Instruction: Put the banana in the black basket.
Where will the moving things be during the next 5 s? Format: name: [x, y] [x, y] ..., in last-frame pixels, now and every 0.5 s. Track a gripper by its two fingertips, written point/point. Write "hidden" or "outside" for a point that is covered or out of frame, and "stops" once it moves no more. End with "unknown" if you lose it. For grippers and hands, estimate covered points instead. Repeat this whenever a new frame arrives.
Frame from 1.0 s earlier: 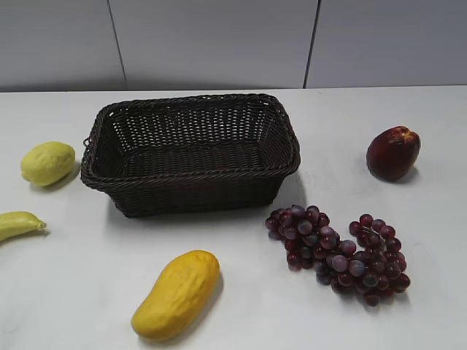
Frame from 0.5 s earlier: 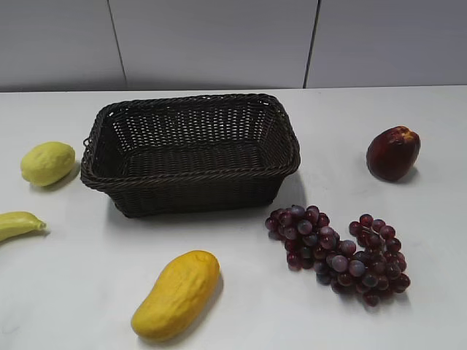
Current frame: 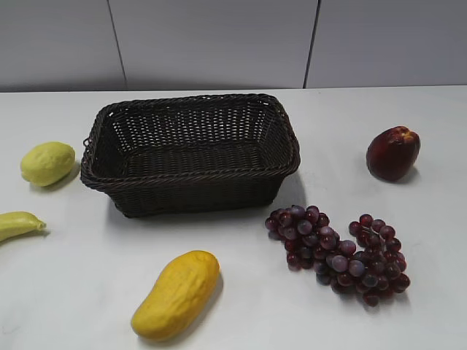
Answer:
yellow banana: [18, 225] [18, 225] [18, 225] [18, 225] [20, 222] [20, 216] [14, 168] [39, 89] [130, 51] [183, 93] [203, 154]
robot's left gripper: outside outside outside outside outside outside outside outside/[2, 101] [123, 24]/[150, 36] [182, 85]/[203, 100] [181, 90]/[213, 114]

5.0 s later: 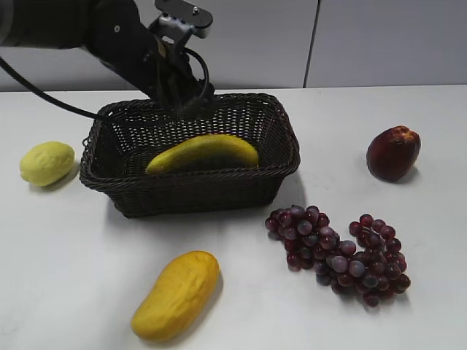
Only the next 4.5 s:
yellow banana: [203, 152] [200, 173] stops
robot's left gripper: [182, 90]/[213, 114] [147, 57]/[187, 83] [53, 73]/[104, 99] outside/[38, 100] outside outside stops

